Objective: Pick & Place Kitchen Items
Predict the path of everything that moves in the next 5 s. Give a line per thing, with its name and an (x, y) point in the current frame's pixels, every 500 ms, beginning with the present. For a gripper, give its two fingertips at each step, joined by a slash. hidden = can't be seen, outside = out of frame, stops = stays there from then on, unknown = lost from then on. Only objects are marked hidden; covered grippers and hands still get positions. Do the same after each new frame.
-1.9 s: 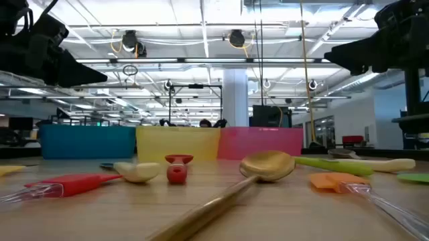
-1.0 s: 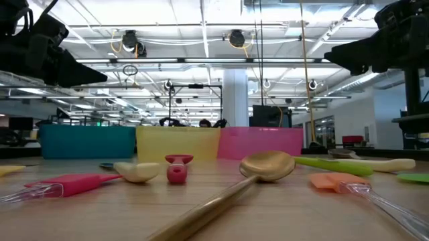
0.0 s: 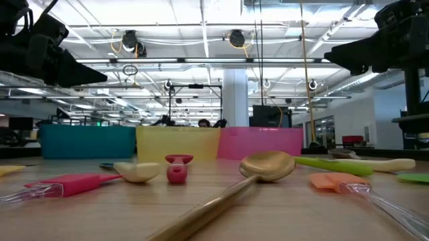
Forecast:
robot's left gripper: (107, 77)/(107, 77) (107, 78)/(107, 77) (107, 77)/(107, 77) (107, 77)/(107, 77) (107, 78)/(107, 77) (107, 78)/(107, 77) (107, 77)/(107, 77) (107, 78)/(107, 77) (107, 77)/(107, 77) (107, 77)/(107, 77) (110, 57)/(110, 57)
robot's right gripper: (334, 62)/(327, 66) (334, 62)/(327, 66) (334, 62)/(327, 66) (334, 62)/(327, 65) (334, 62)/(327, 66) (334, 62)/(327, 65) (334, 62)/(327, 66) (334, 62)/(327, 65) (334, 62)/(327, 65) (333, 47)/(326, 53) (330, 29)/(326, 35)

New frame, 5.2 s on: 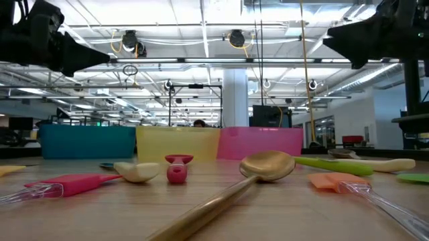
red plastic spoon: (178, 167) (178, 167) (178, 167) (178, 167) (178, 167) (178, 167) (178, 167) (178, 167) (175, 163) (170, 151) (164, 139)
cream-handled knife: (132, 171) (132, 171) (132, 171) (132, 171) (132, 171) (132, 171) (132, 171) (132, 171) (130, 171) (125, 171) (119, 171)
robot's left gripper: (110, 57)/(109, 57) (103, 24)/(102, 22) (116, 24)/(107, 12) (149, 26)/(143, 14) (172, 84)/(173, 72) (166, 142)/(173, 133) (170, 158)/(178, 150) (170, 159)/(179, 152) (169, 159)/(176, 154) (186, 141)/(186, 141) (192, 117)/(192, 116)
robot's right gripper: (328, 44)/(323, 52) (325, 24)/(317, 36) (278, 37)/(273, 48) (257, 70)/(255, 79) (255, 71)/(253, 80) (255, 68)/(253, 77) (255, 67)/(253, 76) (254, 67)/(252, 76) (255, 67)/(252, 76) (255, 67)/(253, 77) (256, 71)/(254, 81)

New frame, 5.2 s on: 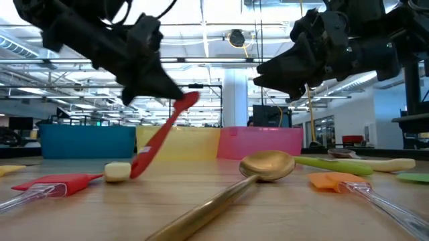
red plastic spoon: (162, 134) (142, 116) (123, 99) (107, 100) (96, 128) hidden hidden hidden hidden hidden hidden
cream-handled knife: (117, 171) (110, 171) (103, 171) stops
red spatula with clear handle: (46, 190) (42, 193) (39, 196) stops
blue plastic bin: (88, 141) (88, 141) (88, 141) (88, 141) (82, 141) stops
robot's left gripper: (181, 95)/(181, 95) (141, 79)/(141, 79) (118, 67)/(118, 67) (101, 69)/(101, 69) (92, 105)/(92, 105) (87, 128)/(87, 128) (85, 127)/(90, 127) (133, 79)/(134, 77) (139, 47)/(135, 38) (160, 41)/(155, 28) (178, 47)/(175, 35)
robot's right gripper: (257, 70)/(255, 81) (258, 70)/(255, 80) (258, 70)/(255, 80) (258, 70)/(255, 80) (257, 63)/(253, 72) (256, 64)/(253, 73) (256, 64)/(253, 73) (254, 67)/(253, 74) (255, 75)/(255, 83) (258, 69)/(256, 81) (266, 83)/(263, 98)

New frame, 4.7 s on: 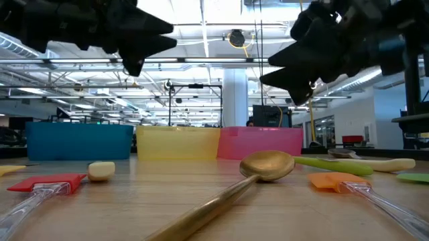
gold metal spoon: (227, 197) (227, 197) (227, 197) (228, 197) (178, 176) (167, 156) (167, 136) (168, 116) (173, 117) (166, 91) (139, 105)
cream-handled knife: (101, 171) (101, 171) (101, 171) (101, 171) (101, 171) (101, 171) (101, 171) (102, 171) (163, 165) stops
robot's left gripper: (176, 40)/(172, 27) (177, 53)/(175, 42) (178, 52)/(176, 41) (178, 51)/(176, 41) (177, 54)/(175, 43) (172, 87)/(171, 76) (195, 102)/(195, 88) (194, 110)/(196, 103) (195, 109)/(195, 108) (186, 83)/(187, 82) (146, 53)/(147, 53)
robot's right gripper: (266, 68)/(261, 83) (273, 109)/(270, 124) (268, 149)/(269, 164) (272, 158)/(272, 162) (240, 134)/(240, 134) (221, 89)/(221, 89) (219, 85)/(219, 85) (217, 84)/(217, 84) (217, 83)/(216, 83) (228, 53)/(226, 56) (251, 60)/(249, 64)

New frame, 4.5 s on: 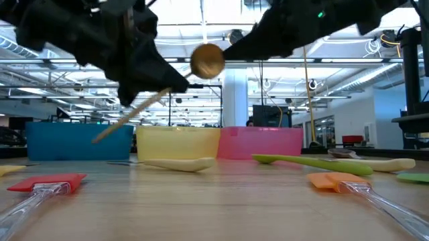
gold metal spoon: (166, 91) (139, 105) (113, 119) (86, 133) hidden hidden hidden hidden hidden hidden hidden
blue plastic bin: (79, 141) (80, 141) (80, 141) (80, 141) (83, 141) (85, 141) (89, 141) (93, 141) (98, 141) stops
yellow plastic bin: (178, 143) (178, 143) (178, 143) (178, 143) (180, 143) (182, 143) (184, 143) (187, 143) (190, 143) stops
pink plastic bin: (260, 143) (260, 143) (260, 143) (260, 143) (264, 143) (267, 143) (270, 143) (272, 143) stops
robot's left gripper: (186, 83)/(187, 82) (146, 53)/(147, 53) (115, 90)/(116, 89) (100, 129)/(101, 129) (99, 142)/(100, 142) (96, 143)/(102, 141) (119, 121)/(124, 118) (127, 114)/(131, 110) (136, 88)/(138, 83) stops
robot's right gripper: (228, 53)/(226, 56) (251, 60)/(249, 64) (252, 60)/(250, 65) (249, 54)/(247, 59) (249, 54)/(247, 58) (249, 55)/(248, 60) (267, 92)/(272, 92) (319, 122)/(329, 122) (337, 143)/(348, 145) (333, 137)/(344, 137) (337, 137)/(348, 137)

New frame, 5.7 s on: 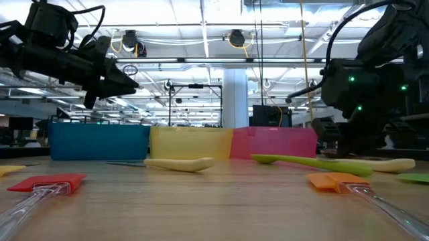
dark wooden spoon: (351, 156) (353, 137) (343, 116) (280, 82) (229, 55) (224, 59) (219, 63) (214, 67) (211, 70) (209, 70) (207, 72)
robot's left gripper: (136, 89)/(139, 84) (135, 93)/(138, 88) (137, 85)/(138, 79) (133, 67)/(133, 60) (150, 60)/(152, 53) (185, 55)/(190, 49) (198, 61)/(203, 56) (204, 56)/(206, 54) (204, 58)/(209, 53) (207, 53)/(209, 51) (201, 56)/(203, 55)
robot's right gripper: (345, 150)/(351, 150) (373, 142)/(376, 141) (323, 99)/(325, 99) (267, 57)/(268, 58) (214, 57)/(216, 58) (208, 61)/(210, 61) (205, 60)/(207, 61) (204, 60)/(206, 60) (203, 62)/(205, 62) (203, 62)/(206, 62) (208, 66)/(217, 65)

